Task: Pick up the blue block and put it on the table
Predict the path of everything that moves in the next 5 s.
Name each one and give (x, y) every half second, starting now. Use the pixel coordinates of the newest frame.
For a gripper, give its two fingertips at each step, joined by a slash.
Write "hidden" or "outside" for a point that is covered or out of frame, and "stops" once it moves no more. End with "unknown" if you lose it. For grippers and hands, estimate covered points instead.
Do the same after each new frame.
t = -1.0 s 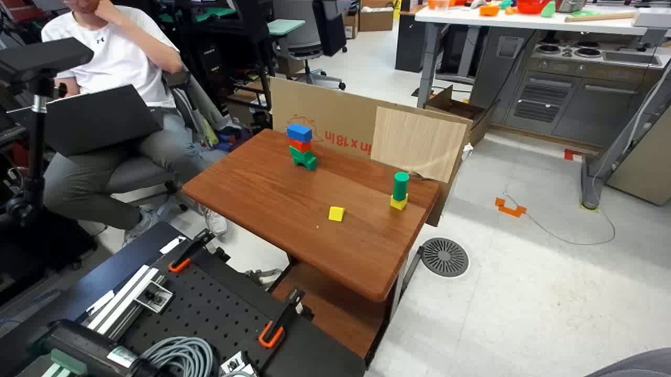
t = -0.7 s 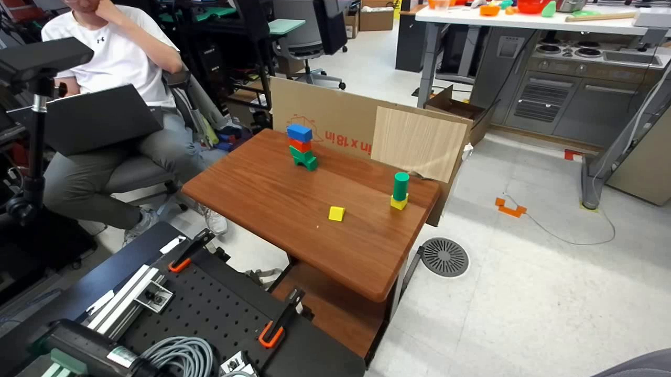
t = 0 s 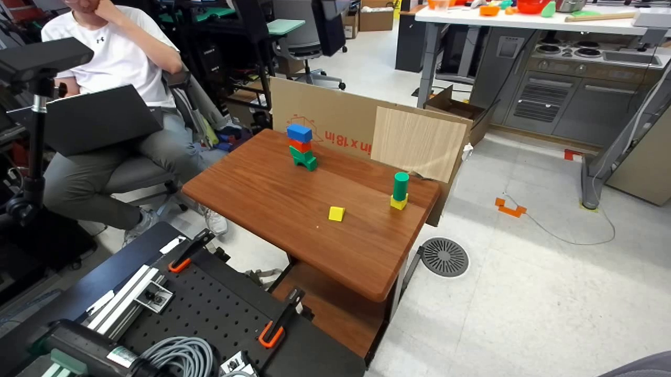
gripper: (335, 56)/(265, 43) (303, 84)/(247, 74) (287, 121)/(245, 112) (286, 131)/(254, 122) (284, 129)/(259, 120) (295, 129)/(272, 121) (299, 128)/(277, 121) (307, 124)/(284, 117) (312, 132)/(290, 125) (309, 140)/(293, 135) (309, 135)/(294, 131)

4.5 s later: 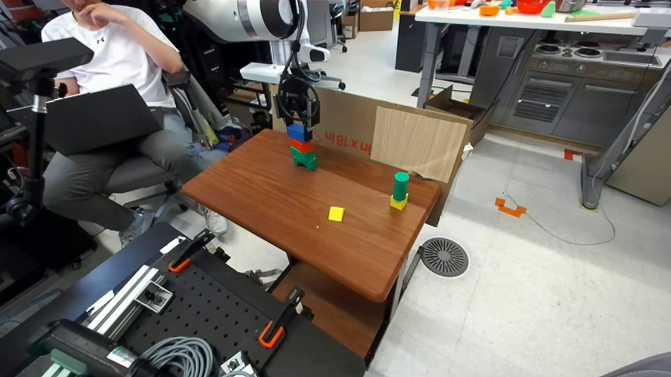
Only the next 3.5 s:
blue block: (300, 133) (296, 133) (292, 132) (287, 158) (283, 194) (291, 203) stops
gripper: (309, 139)/(293, 134) (309, 134)/(294, 130) (304, 128)/(286, 123) (298, 167)/(279, 161) (290, 208)/(271, 200) (302, 207)/(284, 201) (306, 205)/(279, 197) (316, 169)/(284, 163)

